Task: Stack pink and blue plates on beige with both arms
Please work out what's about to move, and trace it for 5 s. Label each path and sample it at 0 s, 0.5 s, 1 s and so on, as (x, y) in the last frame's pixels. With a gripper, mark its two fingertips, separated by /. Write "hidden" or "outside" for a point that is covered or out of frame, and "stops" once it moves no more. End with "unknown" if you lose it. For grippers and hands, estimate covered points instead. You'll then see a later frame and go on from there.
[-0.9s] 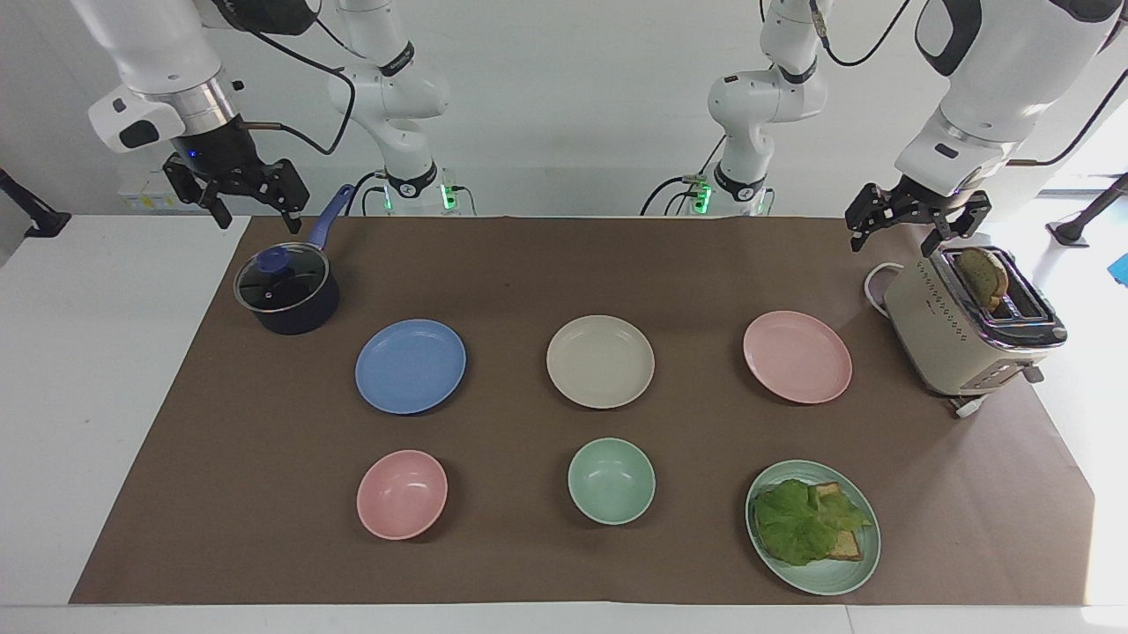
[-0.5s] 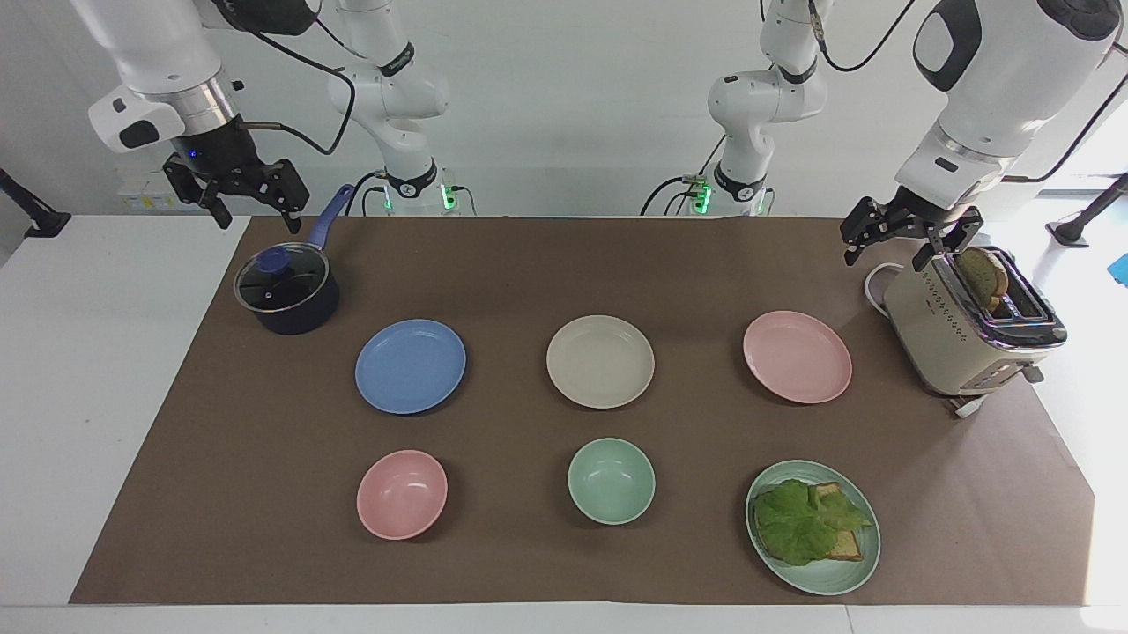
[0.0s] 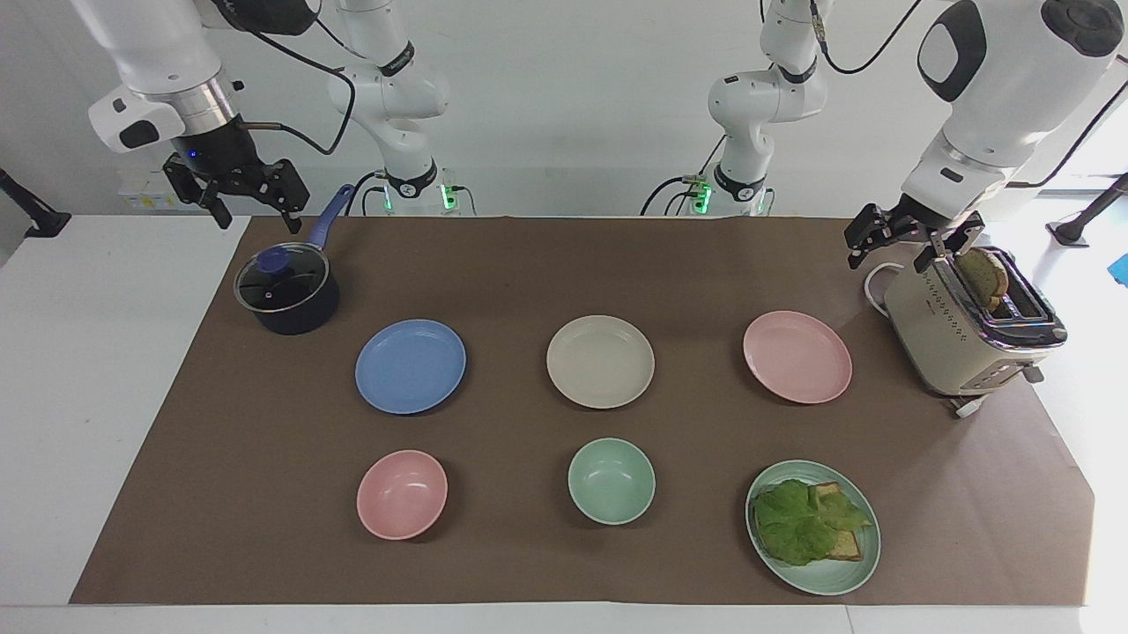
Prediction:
pink plate: (797, 356) (797, 356) (797, 356) (797, 356) (794, 353) (783, 334) (735, 332) (623, 346) (601, 359) stops
robot's left gripper: (858, 274)/(917, 276) (830, 338)/(879, 337) (823, 351)/(868, 348) (823, 345)/(863, 337) (832, 343)/(844, 340) (841, 317)/(843, 317) (742, 315)/(744, 315) (666, 327)/(667, 326) (651, 334)/(679, 327) (738, 356)/(781, 346) (815, 340)/(866, 337)
robot's right gripper: (228, 224)/(294, 229) (228, 224)/(294, 229) (227, 224)/(292, 229) (232, 245)/(295, 250) (269, 312)/(326, 316) (287, 335)/(342, 338) (306, 355)/(357, 357) (325, 367)/(372, 369) (354, 371)/(365, 370) (360, 370)/(362, 370) (367, 356)/(369, 356)

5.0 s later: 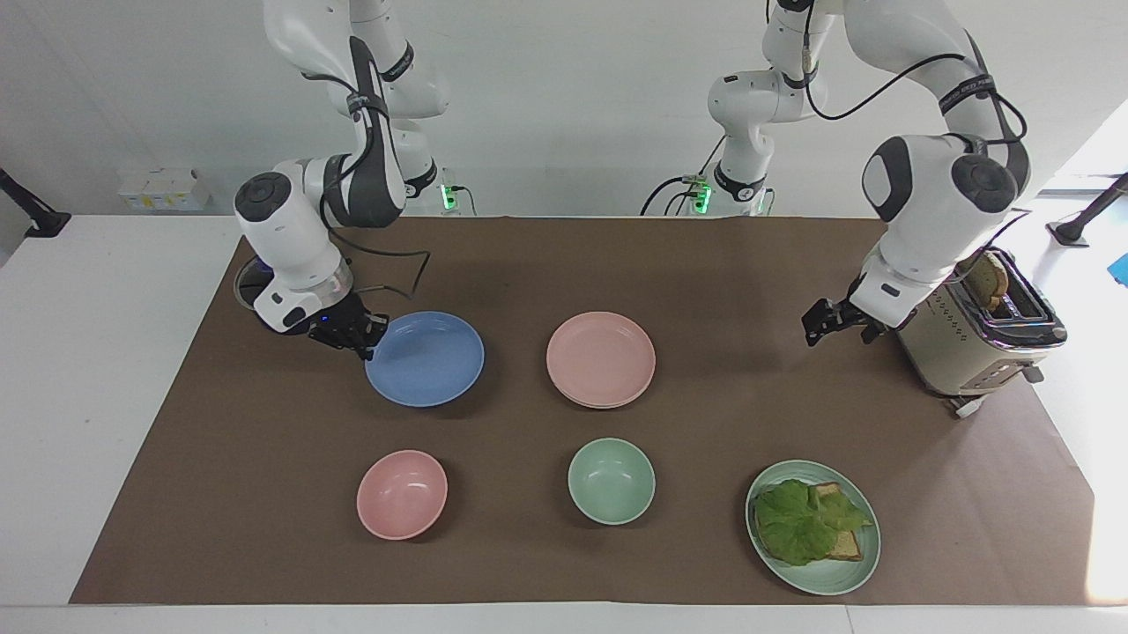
blue plate: (425, 358) (514, 345) (572, 341) (582, 345) (595, 346) (604, 351) stops
robot's left gripper: (815, 340)/(866, 337) (849, 272)/(910, 274) (859, 251)/(920, 251) stops
robot's right gripper: (367, 356)/(369, 356) (457, 336)/(458, 336) (518, 342)/(519, 342) (533, 347)/(535, 346) (546, 351)/(548, 350) (539, 353)/(559, 350) (525, 356)/(572, 350) (480, 363)/(532, 359) (385, 336)/(441, 331) (302, 284)/(362, 284) (277, 235)/(341, 239)

